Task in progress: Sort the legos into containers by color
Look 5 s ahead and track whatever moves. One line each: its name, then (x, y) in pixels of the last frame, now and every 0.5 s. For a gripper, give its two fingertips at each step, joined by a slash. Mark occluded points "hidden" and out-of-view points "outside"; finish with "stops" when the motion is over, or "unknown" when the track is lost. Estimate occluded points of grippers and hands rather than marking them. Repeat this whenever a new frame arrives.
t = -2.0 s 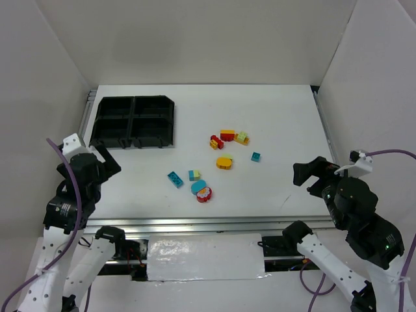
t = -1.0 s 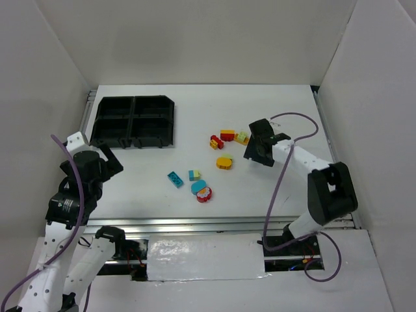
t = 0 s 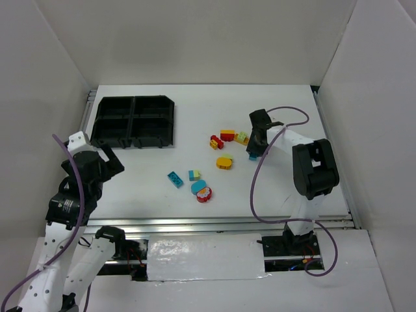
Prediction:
small teal square brick: (253, 156) (230, 152) (217, 155) (212, 157) (211, 156) (210, 156) hidden (188, 137) hidden hidden hidden
robot's left gripper: (92, 168)/(116, 157) (147, 160)/(162, 158) (202, 161)/(213, 167) (205, 156)/(213, 161) (209, 156)/(216, 161) (209, 155)/(217, 160) (209, 155)/(213, 157) (198, 149)/(203, 150) (148, 111)/(154, 108) (146, 108)/(152, 105) (137, 111)/(155, 103)
robot's right gripper: (251, 153)/(258, 155) (230, 146)/(238, 148) (214, 151)/(221, 154) (214, 151)/(221, 154) (213, 151)/(220, 154) (208, 150)/(215, 153) (205, 149)/(211, 152) (203, 146)/(221, 155) (226, 141)/(243, 151) (224, 148)/(243, 156) (221, 153)/(241, 159)

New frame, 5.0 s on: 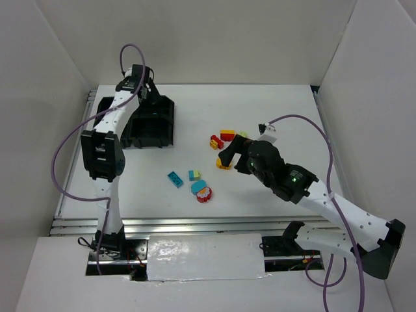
long teal rectangular brick: (176, 179) (176, 179) (176, 179) (176, 179) (168, 163) (150, 110) (151, 108) (156, 107) (157, 112) stops
robot's left gripper: (138, 110)/(156, 102) (156, 151)/(176, 141) (164, 173)/(180, 165) (166, 182)/(179, 174) (165, 171)/(172, 167) (142, 105)/(149, 100) (143, 103)/(150, 99) (139, 103)/(153, 93) (140, 104)/(160, 93) (128, 166)/(150, 160) (131, 168)/(153, 164)
robot's right gripper: (221, 153)/(241, 159) (232, 154)/(252, 160) (229, 165)/(250, 168) (228, 165)/(249, 168) (228, 165)/(248, 168) (225, 165)/(246, 169) (224, 167)/(245, 170) (223, 168)/(244, 170) (214, 170)/(236, 172) (194, 184)/(214, 177) (195, 196)/(211, 185)

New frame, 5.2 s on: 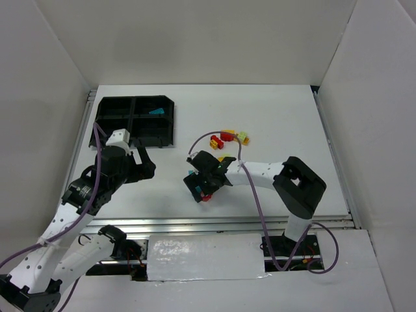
teal oval brick: (198, 187) (196, 191) (193, 184) (193, 184) (191, 186) (187, 189) (154, 193) (143, 194) (143, 196) stops
red round flower brick: (204, 194) (205, 194) hidden hidden hidden (201, 186) (204, 184) (208, 183) (209, 185) stops
robot's left gripper: (132, 168)/(154, 165) (134, 168)/(156, 165) (168, 178)/(184, 177) (186, 180)/(199, 178) (184, 178)/(197, 176) (178, 175)/(193, 173) (165, 175)/(183, 171) (134, 185)/(155, 176) (128, 198)/(148, 188) (132, 201)/(150, 191) (140, 196)/(147, 192)
robot's right gripper: (196, 200)/(212, 189) (200, 199)/(212, 191) (197, 192)/(209, 183) (198, 195)/(211, 185) (198, 192)/(211, 183) (198, 190)/(212, 181) (202, 186)/(216, 179) (205, 187)/(219, 181) (205, 187)/(219, 181) (207, 191)/(221, 185) (207, 191)/(221, 185)

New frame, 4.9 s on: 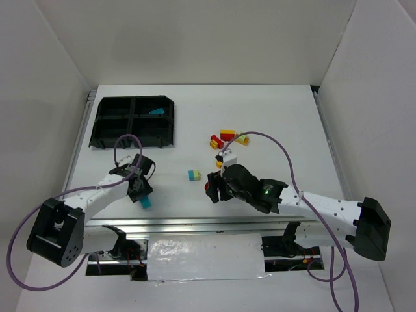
teal oval brick: (145, 201) (147, 173) (150, 113) (152, 107) (153, 105) (154, 103) (154, 103) (155, 105) hidden hidden (147, 111)
red round flower brick: (211, 187) (211, 186) (213, 182) (215, 184) (215, 183) (216, 182) (216, 182) (216, 182) (217, 182) (218, 180) (220, 176)
robot's left gripper: (139, 197)/(146, 193) (142, 165)/(149, 160) (140, 104)/(147, 98) (144, 96)/(150, 92) (145, 95)/(151, 90) (146, 94)/(153, 90) (147, 94)/(154, 90) (148, 96)/(154, 92) (144, 101)/(158, 93) (150, 88)/(164, 78) (212, 152)/(225, 151)
robot's right gripper: (207, 191)/(221, 185) (208, 190)/(221, 184) (210, 186)/(223, 181) (211, 189)/(225, 184) (210, 191)/(224, 185) (212, 188)/(225, 182) (213, 188)/(226, 182) (213, 188)/(226, 183) (213, 189)/(226, 184) (217, 182)/(229, 178) (217, 182)/(230, 176)

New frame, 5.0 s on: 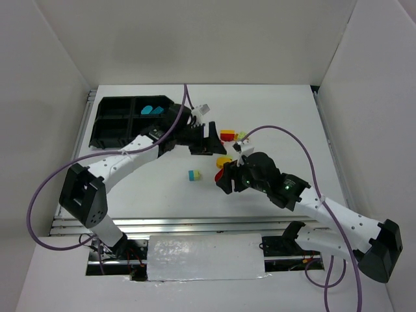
red round flower brick: (220, 176) (220, 175) (218, 174) (212, 169) (179, 146) (128, 139) (109, 135) (113, 138) (117, 135) (126, 127) (134, 121)
robot's left gripper: (212, 152)/(225, 151) (215, 171)/(227, 170) (222, 173)/(229, 172) (222, 173)/(227, 173) (178, 143)/(185, 141) (120, 133)/(128, 128) (99, 132)/(107, 126) (107, 134)/(115, 129) (109, 132)/(116, 127) (126, 120)/(132, 115) (130, 118)/(137, 113)
robot's right gripper: (217, 182)/(230, 176) (217, 180)/(231, 174) (214, 178)/(227, 173) (210, 179)/(229, 171) (217, 180)/(235, 174) (222, 183)/(241, 177) (222, 187)/(241, 181) (220, 189)/(239, 184) (220, 191)/(238, 186) (216, 191)/(234, 187) (219, 189)/(236, 185)

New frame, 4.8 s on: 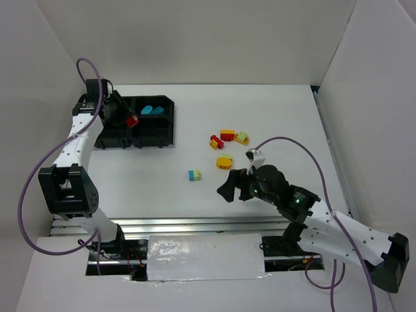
red round flower brick: (132, 121) (136, 120) (138, 120) (139, 119) (140, 118) (140, 118) (140, 118) (140, 118) (139, 114) (151, 117) (146, 112)
robot's left gripper: (128, 118)/(134, 113) (132, 118)/(138, 113) (134, 117)/(140, 112) (135, 117)/(141, 112) (137, 116)/(143, 111) (137, 115)/(143, 110) (137, 115)/(143, 110) (136, 116)/(142, 111) (135, 116)/(141, 111) (146, 111)/(153, 107) (141, 114)/(149, 111)
robot's right gripper: (218, 189)/(236, 185) (219, 189)/(237, 185) (220, 189)/(238, 185) (221, 189)/(238, 185) (220, 189)/(238, 185) (220, 189)/(238, 185) (221, 189)/(238, 185) (221, 189)/(238, 185) (224, 185)/(243, 183) (232, 115)/(249, 124) (240, 122)/(252, 139)

